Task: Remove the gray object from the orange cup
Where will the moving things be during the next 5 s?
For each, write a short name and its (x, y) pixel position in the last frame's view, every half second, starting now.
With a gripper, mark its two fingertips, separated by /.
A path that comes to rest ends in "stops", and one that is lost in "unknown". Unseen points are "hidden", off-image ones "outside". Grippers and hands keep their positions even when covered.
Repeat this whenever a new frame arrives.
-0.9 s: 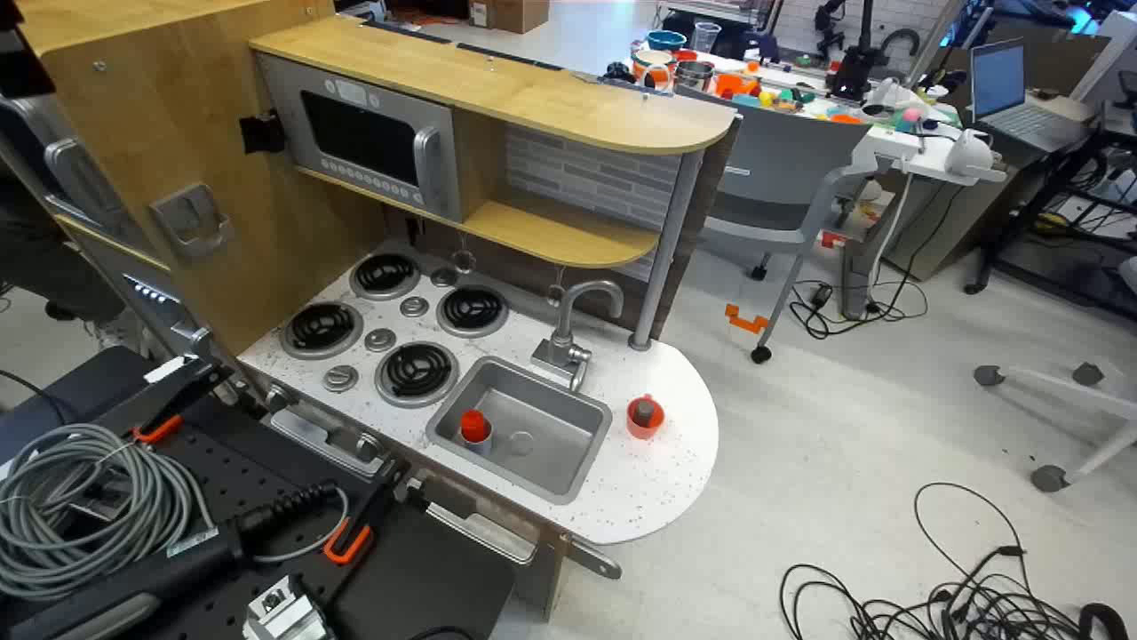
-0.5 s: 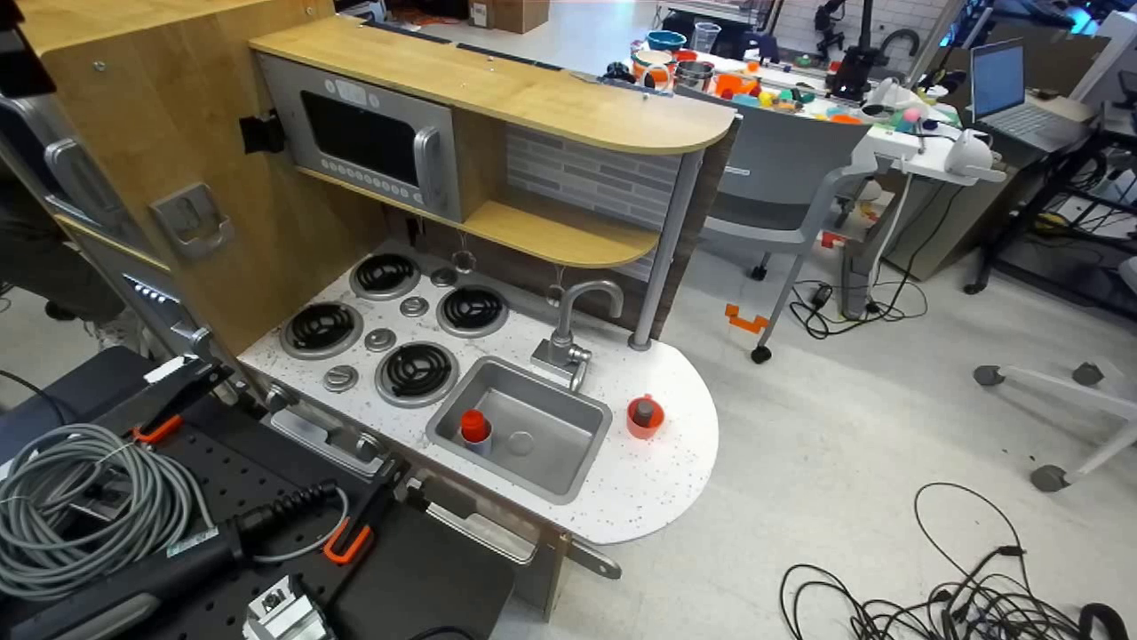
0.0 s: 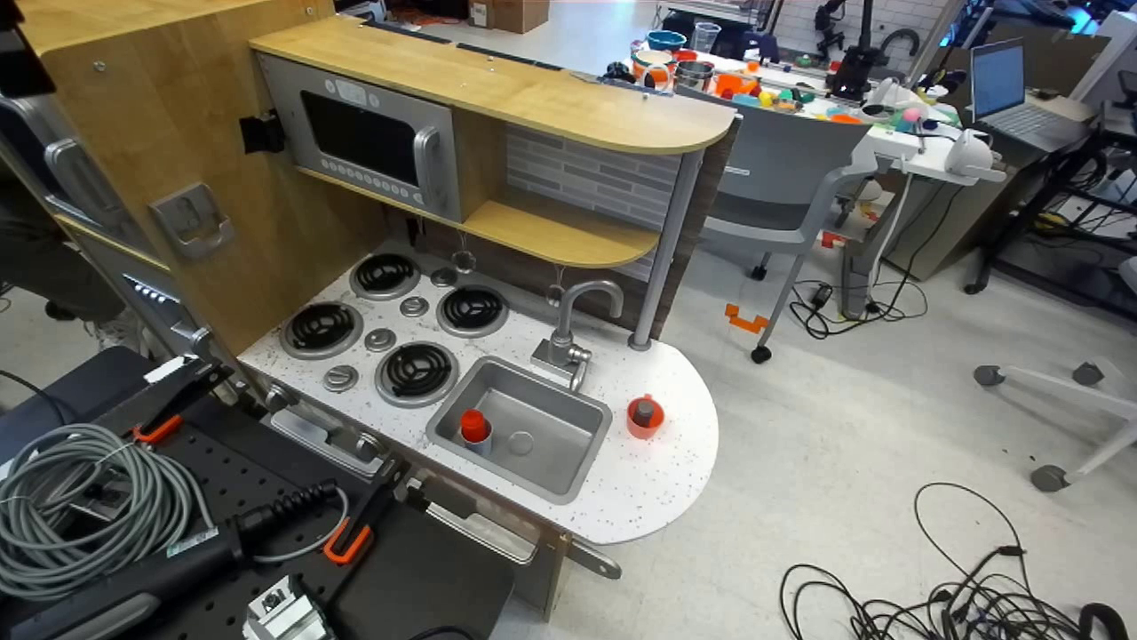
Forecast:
gripper: (33, 89)/outside (82, 112)/(31, 40) (354, 248)/(283, 173) (551, 332)/(472, 278) (602, 400)/(530, 357) (660, 420)/(588, 383) (688, 441)/(619, 406) (688, 424)/(626, 396) (678, 420)/(620, 394) (668, 423)/(615, 398) (666, 417)/(614, 394)

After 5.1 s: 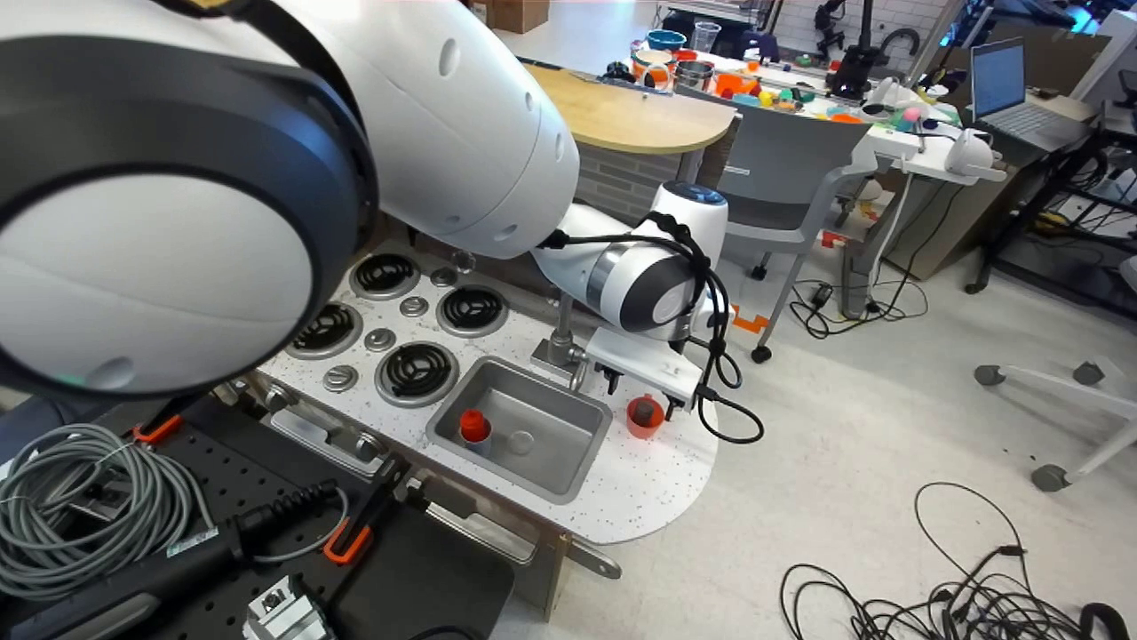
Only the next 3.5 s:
gray cylinder: (645, 412) (645, 412) (642, 411) (634, 415) (638, 409) (645, 449) (633, 483) (626, 491)
gripper: (667, 416)/(615, 393) (660, 412)/(621, 394) (651, 409)/(634, 401) (649, 416)/(632, 408) (648, 403)/(629, 394) (659, 444)/(639, 433) (646, 482)/(628, 471) (638, 491)/(619, 479)

